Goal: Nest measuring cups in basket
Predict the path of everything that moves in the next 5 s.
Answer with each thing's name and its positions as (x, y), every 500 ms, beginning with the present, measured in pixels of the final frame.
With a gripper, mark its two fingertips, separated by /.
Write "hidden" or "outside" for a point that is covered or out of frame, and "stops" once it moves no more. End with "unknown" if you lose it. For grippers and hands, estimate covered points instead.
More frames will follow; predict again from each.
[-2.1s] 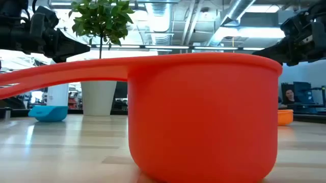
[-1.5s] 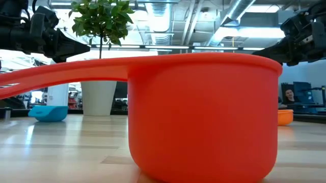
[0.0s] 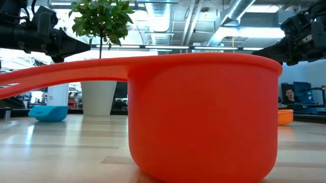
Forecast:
blue measuring cup: hidden hidden hidden hidden hidden hidden hidden hidden hidden (150, 92) (159, 36)
robot's left gripper: (90, 49)/(90, 49) (96, 56)/(96, 52) (115, 68)/(117, 65) (139, 54)/(140, 51) (149, 50)/(149, 45) (160, 89)/(165, 88) (151, 96)/(155, 96) (151, 102)/(155, 101) (152, 108)/(153, 108) (161, 96)/(161, 96) (178, 21)/(178, 21)
robot's right gripper: (252, 55)/(251, 56) (247, 49)/(247, 51) (248, 85)/(250, 87) (246, 76)/(248, 82) (245, 71)/(246, 77) (240, 78)/(242, 83) (240, 84)/(242, 89) (238, 81)/(240, 85) (237, 79)/(239, 84) (241, 76)/(243, 82) (244, 71)/(246, 77)

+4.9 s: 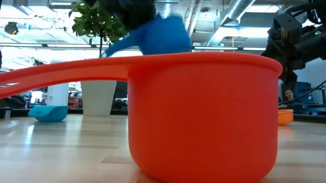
red measuring cup: (190, 111) (190, 111) (189, 111) (188, 111) (187, 110) (181, 110) (175, 110) (169, 109) (167, 110) stops
blue measuring cup: (158, 39) (165, 28) (172, 25) (178, 55) (183, 85) (180, 95) (174, 100) (168, 105) stops
yellow measuring cup: hidden hidden hidden hidden hidden hidden hidden (235, 112) (235, 112) (235, 112) (232, 106)
robot's left gripper: (173, 42)/(173, 42) outside (194, 36)/(194, 36) (193, 51)/(182, 29) (198, 74)/(191, 59) (187, 110)/(185, 108) (180, 112)/(181, 112) (166, 107)/(170, 108) (165, 78)/(171, 81) (155, 67)/(160, 67) (137, 67)/(141, 66)
robot's right gripper: (244, 71)/(246, 77) (244, 68)/(246, 75) (246, 74)/(247, 80) (245, 73)/(246, 79) (245, 73)/(247, 80) (246, 75)/(247, 81) (245, 76)/(247, 82) (229, 83)/(232, 86) (233, 88)/(242, 89) (239, 108)/(246, 108) (239, 109)/(240, 109)

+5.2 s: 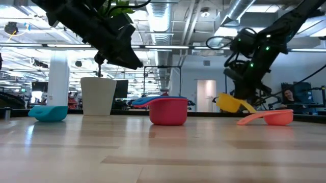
yellow measuring cup: (231, 103) (205, 77) (188, 61) (183, 52) (172, 45) (168, 42) (169, 40) (167, 39) (169, 44) (176, 59) (171, 79)
robot's left gripper: (137, 68)/(141, 66) (143, 61)/(147, 58) (150, 54)/(153, 52) (161, 56)/(164, 53) (170, 49)/(173, 44) (170, 52)/(170, 52) (173, 44)/(173, 44) (168, 37)/(168, 37) (164, 36)/(164, 36) (174, 50)/(174, 50) (163, 81)/(163, 81)
robot's right gripper: (231, 104)/(233, 104) (206, 83)/(207, 84) (191, 63)/(192, 64) (189, 61)/(190, 62) (177, 50)/(178, 51) (172, 45)/(173, 47) (184, 29)/(187, 35) (186, 30)/(189, 35) (186, 25)/(189, 30) (187, 25)/(189, 30) (189, 30)/(192, 35)

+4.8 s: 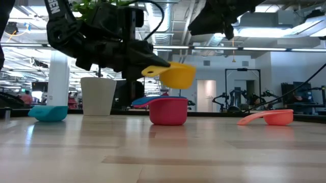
yellow measuring cup: (174, 75) (167, 84) (164, 92) (164, 92) (163, 97) (162, 103) stops
robot's left gripper: (169, 67)/(169, 67) (162, 82)/(162, 82) (159, 88)/(160, 82) (154, 84)/(155, 77) (140, 90)/(141, 85) (142, 93)/(143, 87) (151, 82)/(153, 80) (151, 72)/(153, 71) (150, 73)/(152, 72) (143, 76)/(144, 75) (142, 76)/(144, 75)
robot's right gripper: (188, 29)/(191, 34) (189, 31)/(192, 36) (190, 32)/(193, 37) (190, 31)/(193, 37) (189, 30)/(193, 37) (190, 44)/(195, 48) (189, 80)/(194, 82) (179, 90)/(184, 92) (172, 96)/(177, 98) (173, 104)/(177, 105) (172, 100)/(178, 102)

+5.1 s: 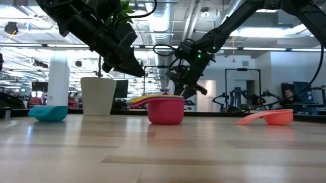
green measuring cup: hidden hidden hidden (177, 108) (184, 76) (177, 70) (165, 81) (164, 88) (163, 100) stops
robot's left gripper: (142, 76)/(144, 75) (143, 75)/(144, 74) (143, 75)/(144, 74) (141, 77)/(143, 76) (138, 78)/(139, 77) (142, 73)/(143, 72) (138, 77)/(139, 77) (135, 80)/(136, 80) (134, 80)/(135, 80) (134, 86)/(135, 86) (146, 93)/(147, 91)
robot's right gripper: (172, 100)/(178, 102) (171, 100)/(176, 102) (171, 110)/(176, 112) (179, 111)/(180, 111) (186, 80)/(187, 81) (183, 79)/(185, 81) (167, 95)/(170, 97) (169, 96)/(176, 100) (173, 80)/(183, 86) (186, 92)/(193, 96) (163, 102)/(169, 106)

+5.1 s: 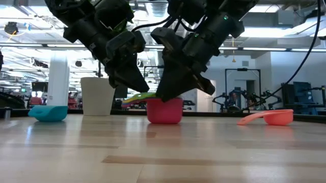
robot's left gripper: (146, 92)/(147, 90) (138, 93)/(140, 92) (135, 111)/(136, 111) (138, 109)/(139, 108) (141, 108)/(141, 106) (121, 98)/(122, 97) (66, 89)/(67, 89) (42, 103)/(47, 107) (46, 108)/(47, 109) (51, 108)/(52, 108) (65, 107)/(65, 107)
robot's right gripper: (157, 97)/(163, 102) (160, 98)/(166, 104) (156, 94)/(162, 100) (153, 93)/(159, 99) (152, 91)/(158, 97) (162, 70)/(166, 76) (175, 49)/(177, 54) (178, 55)/(181, 59) (178, 56)/(181, 60) (179, 56)/(182, 60) (192, 67)/(195, 69)

